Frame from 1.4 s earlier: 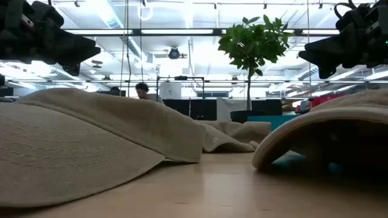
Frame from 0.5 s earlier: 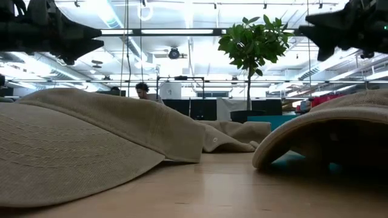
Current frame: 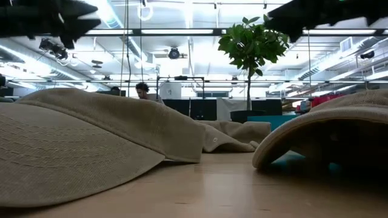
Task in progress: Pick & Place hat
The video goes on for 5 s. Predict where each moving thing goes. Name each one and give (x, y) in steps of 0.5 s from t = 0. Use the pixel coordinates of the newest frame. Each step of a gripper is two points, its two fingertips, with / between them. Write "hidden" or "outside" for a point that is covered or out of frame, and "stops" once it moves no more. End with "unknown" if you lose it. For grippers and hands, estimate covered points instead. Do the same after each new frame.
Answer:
beige baseball cap: (221, 137) (220, 137) (218, 137) (218, 134) (215, 97) (267, 71) (312, 93) (315, 116) hidden hidden hidden
robot's left gripper: (100, 20)/(97, 8) (116, 15)/(117, 6) (125, 28)/(126, 22) (125, 29)/(126, 22) (125, 29)/(126, 23) (124, 34)/(126, 28) stops
robot's right gripper: (265, 19)/(261, 27) (224, 85)/(221, 87) (209, 128)/(207, 126) (210, 129)/(209, 129) (210, 77)/(210, 77) (259, 58)/(259, 58) (298, 83)/(298, 83) (299, 111)/(298, 111) (297, 116)/(294, 114) (291, 93)/(283, 87) outside/(288, 14)

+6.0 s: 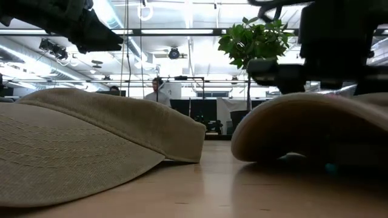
beige baseball cap: (321, 130) (315, 132) (292, 69) (306, 78) (312, 99) (322, 111) stops
beige baseball cap: (90, 143) (90, 143) (90, 143) (90, 143) (90, 143) (90, 143) (90, 143) (90, 143) (90, 143) (91, 142) (111, 114)
robot's left gripper: (121, 47)/(122, 41) (121, 47)/(122, 41) (121, 47)/(122, 41) (121, 47)/(122, 41) (121, 47)/(122, 41) (126, 32)/(126, 21) (141, 34)/(136, 17) (149, 52)/(148, 26) (148, 99)/(161, 71) (126, 147)/(131, 136) (153, 47)/(152, 46)
robot's right gripper: (334, 154)/(296, 146) (310, 144)/(305, 143) (286, 55)/(285, 55) (314, 59)/(314, 58) (316, 95)/(315, 95) (306, 107)/(304, 104) (289, 88)/(286, 83) (254, 49)/(254, 50) (255, 47)/(253, 48) (248, 56)/(245, 56) (231, 60)/(220, 63)

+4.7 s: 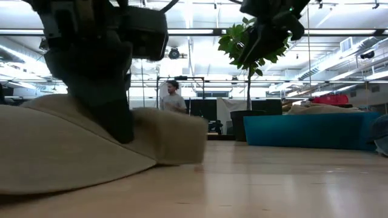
beige baseball cap: (92, 142) (124, 95) (147, 67) (160, 72) (173, 85) (164, 90) (152, 96) (152, 98) (161, 95) (169, 92) (180, 94)
robot's left gripper: (128, 136)/(128, 135) (148, 29)/(146, 28) (148, 54)/(146, 54) (162, 70)/(161, 70) (171, 75)/(170, 75) (163, 83)/(162, 83) (152, 90)/(151, 90) (154, 92)/(152, 92) (156, 87)/(155, 87) (172, 86)/(171, 87) (178, 87)/(173, 89)
robot's right gripper: (244, 64)/(238, 64) (230, 37)/(213, 44) (202, 49)/(184, 54) (197, 77)/(183, 83) (192, 104)/(192, 104) (193, 104)/(188, 102) (189, 99)/(179, 92) (188, 97)/(178, 87) (187, 101)/(181, 92) (189, 103)/(184, 102) (194, 111)/(194, 110)

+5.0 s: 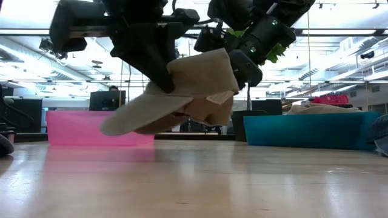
beige baseball cap: (180, 94) (205, 99) (262, 89) (318, 80) (313, 105) stops
dark blue denim cap: (382, 135) (382, 135) (382, 135) (382, 135) (382, 135) (382, 135) (382, 135) (382, 135) (382, 135) (382, 136) (359, 58)
robot's left gripper: (178, 87)/(173, 89) (193, 78)/(176, 87) (198, 79)/(186, 89) (200, 82)/(190, 91) (200, 82)/(190, 92) (199, 83)/(190, 92) (181, 53)/(175, 52) (163, 43)/(158, 36) (152, 75)/(146, 70) stops
robot's right gripper: (194, 111)/(194, 110) (222, 105)/(222, 105) (293, 55)/(292, 55) (318, 71)/(317, 71) (311, 111)/(310, 110) (312, 104)/(308, 100) (306, 67)/(303, 68) (335, 47)/(327, 57) outside outside outside

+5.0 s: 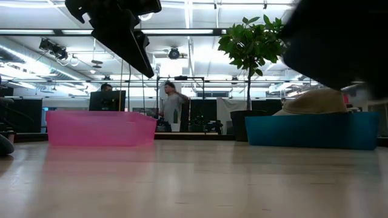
dark blue denim cap: (359, 58) (237, 74) (171, 83) (134, 97) (117, 117) (115, 121) stops
dark blue denim cap: (4, 145) (4, 145) (4, 145) (4, 145) (4, 145) (4, 145) (4, 145) (4, 145) (4, 145) (6, 141) (27, 101)
robot's left gripper: (151, 75)/(145, 70) (131, 6)/outside outside outside outside (114, 4)/outside (60, 36)/(61, 14) outside outside outside outside
robot's right gripper: outside (237, 55)/(237, 55) (154, 56)/(154, 56) (128, 86)/(129, 86) (132, 94)/(135, 93) (142, 74)/(146, 74) (177, 35)/(179, 38) (181, 40)/(183, 42) (183, 41)/(184, 44) stops

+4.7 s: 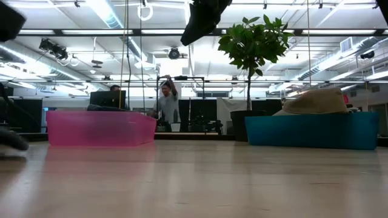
dark blue denim cap: (115, 121) (115, 121) (115, 124) (115, 127) (115, 127) (115, 127) (115, 127) (115, 127) (115, 127) (121, 127) (129, 128)
dark blue denim cap: (7, 138) (40, 75) (79, 84) (120, 110) (121, 111) (121, 111) (121, 111) (123, 113) (124, 114) (131, 115) (140, 115)
pink plastic bin: (101, 128) (101, 128) (103, 128) (105, 128) (105, 128) (105, 128) (105, 128) (105, 128) (105, 128) (112, 128) (120, 128)
robot's left gripper: outside (6, 49)/(6, 49) (94, 65)/(94, 65) (112, 115)/(112, 115) (111, 122)/(110, 123) (117, 96)/(113, 100) (83, 91)/(83, 91) (86, 111)/(86, 111) (93, 110)/(93, 110) (113, 116)/(113, 116) (130, 101)/(130, 101)
robot's right gripper: (183, 41)/(184, 44) (195, 49)/(195, 52) (207, 56)/(208, 58) (223, 62)/(224, 64) (226, 64)/(227, 65) (231, 65)/(232, 66) (233, 65)/(234, 66) (232, 65)/(233, 66) (206, 92)/(208, 92) (176, 82)/(176, 82) (183, 93)/(183, 93)

